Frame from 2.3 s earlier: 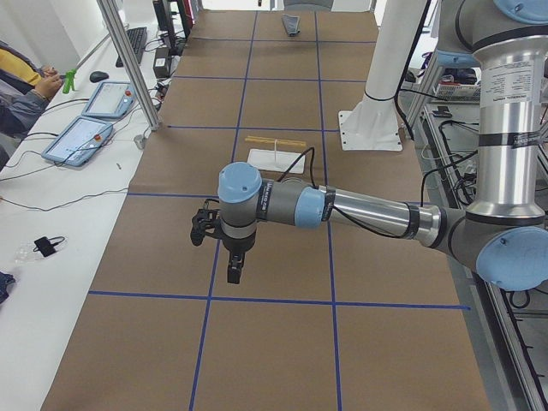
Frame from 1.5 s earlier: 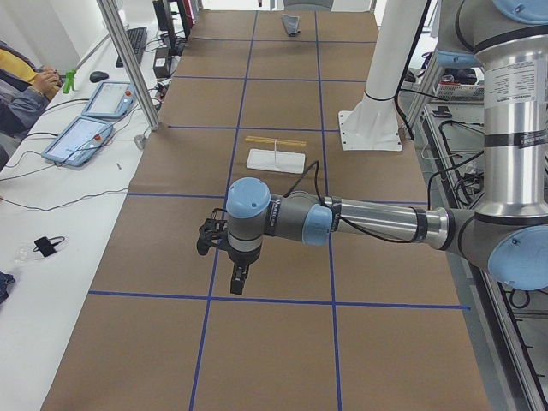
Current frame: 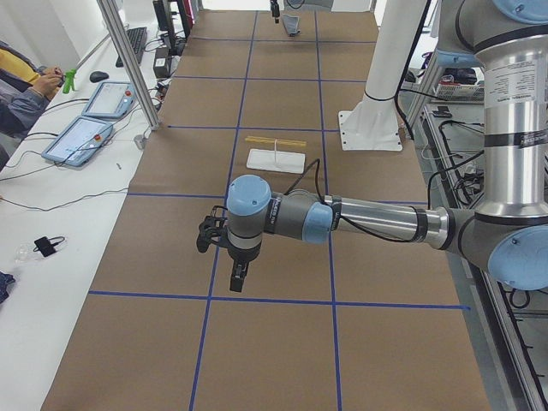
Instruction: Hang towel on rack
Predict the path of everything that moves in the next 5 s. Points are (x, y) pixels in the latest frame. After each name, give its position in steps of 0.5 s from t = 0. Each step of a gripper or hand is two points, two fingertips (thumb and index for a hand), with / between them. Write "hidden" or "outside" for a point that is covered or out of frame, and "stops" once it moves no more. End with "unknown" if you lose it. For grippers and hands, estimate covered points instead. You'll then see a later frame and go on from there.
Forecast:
gray and blue towel: (291, 25) (291, 25) (291, 25) (291, 25) (291, 25) (291, 25) (289, 25) (277, 27) (266, 28) (263, 39) (263, 52)
robot's left gripper: (238, 287)/(245, 258) (239, 282)/(246, 253) (239, 279)/(245, 249) (239, 278)/(245, 248) (239, 277)/(245, 248) (240, 276)/(246, 246) (240, 276)/(246, 246) (238, 271)/(244, 241) (228, 216)/(226, 189) (226, 155)/(216, 133) (238, 107)/(223, 88)
robot's right gripper: (276, 23)/(273, 17) (284, 27)/(277, 22) (286, 28)/(278, 24) (288, 28)/(280, 25) (293, 29)/(285, 26) (294, 30)/(288, 28) (292, 30)/(291, 30) (283, 29)/(283, 29) (265, 17)/(264, 17) (252, 18)/(252, 18) (254, 36)/(254, 36)

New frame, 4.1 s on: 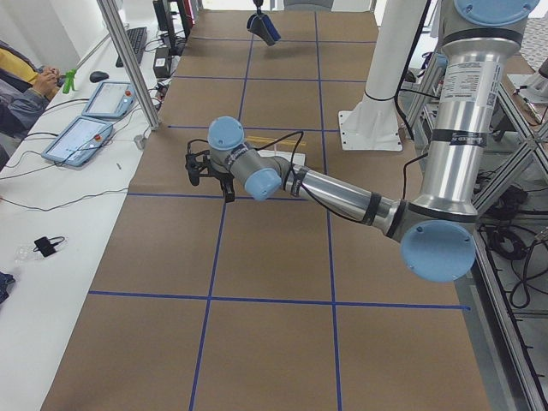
gray and blue towel: (263, 28) (263, 42) (263, 56) (264, 68) (266, 78) (267, 83) (268, 85) (267, 86) (264, 87) hidden hidden
robot's left gripper: (227, 198)/(222, 173) (227, 141)/(216, 120) (242, 99)/(226, 81) (256, 85)/(240, 70) (263, 82)/(247, 67) (262, 79)/(246, 64) (261, 78)/(246, 63) (258, 74)/(252, 67) (256, 70)/(255, 70) (257, 83)/(257, 83) (260, 105)/(260, 105)
robot's right gripper: (260, 16)/(260, 16) (252, 23)/(252, 23) (256, 40)/(256, 40) (262, 58)/(262, 58) (263, 62)/(263, 62) (264, 64)/(264, 64) (265, 65)/(264, 65) (265, 66)/(265, 65) (265, 66)/(264, 65) (267, 61)/(261, 56) (263, 54)/(259, 48)

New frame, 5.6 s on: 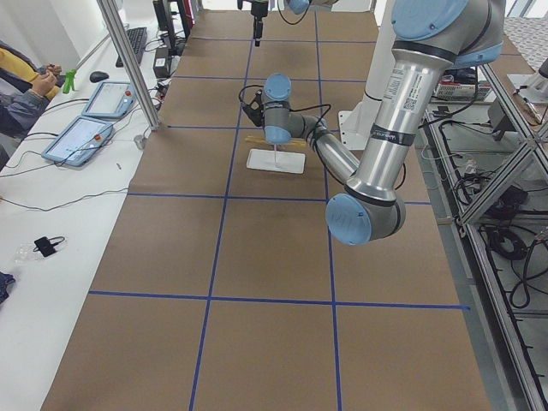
human hand on the left: (51, 73)/(56, 77) (51, 74)/(57, 77) (53, 76)/(59, 80) (54, 78)/(61, 82) (54, 77)/(61, 81) (50, 74)/(56, 77) (43, 71)/(48, 74) (35, 68)/(42, 69) (31, 67)/(37, 67) (33, 69)/(40, 71) (35, 71)/(42, 75)
robot's left gripper: (266, 111)/(266, 110) (266, 125)/(265, 124) (262, 140)/(262, 140) (264, 150)/(263, 149) (264, 155)/(263, 154) (268, 167)/(259, 155) (253, 184)/(243, 163) (237, 232)/(236, 207) (232, 271)/(239, 245) (235, 283)/(244, 256) (236, 282)/(242, 253)
robot's right gripper: (258, 49)/(257, 42) (254, 46)/(253, 39) (252, 45)/(252, 38) (252, 45)/(251, 38) (251, 46)/(251, 38) (251, 46)/(251, 38) (251, 42)/(251, 34) (252, 33)/(250, 24) (253, 22)/(251, 13) (255, 14)/(253, 6) (260, 14)/(258, 7)

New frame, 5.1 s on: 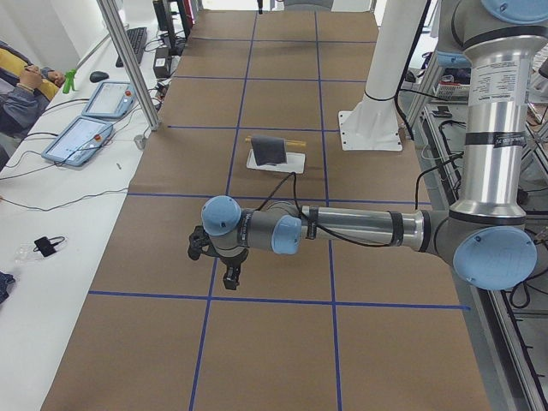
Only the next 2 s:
human hand on the left: (35, 71)/(42, 75) (37, 70)/(44, 71) (36, 68)/(43, 68) (31, 65)/(38, 65) (27, 64)/(35, 64)

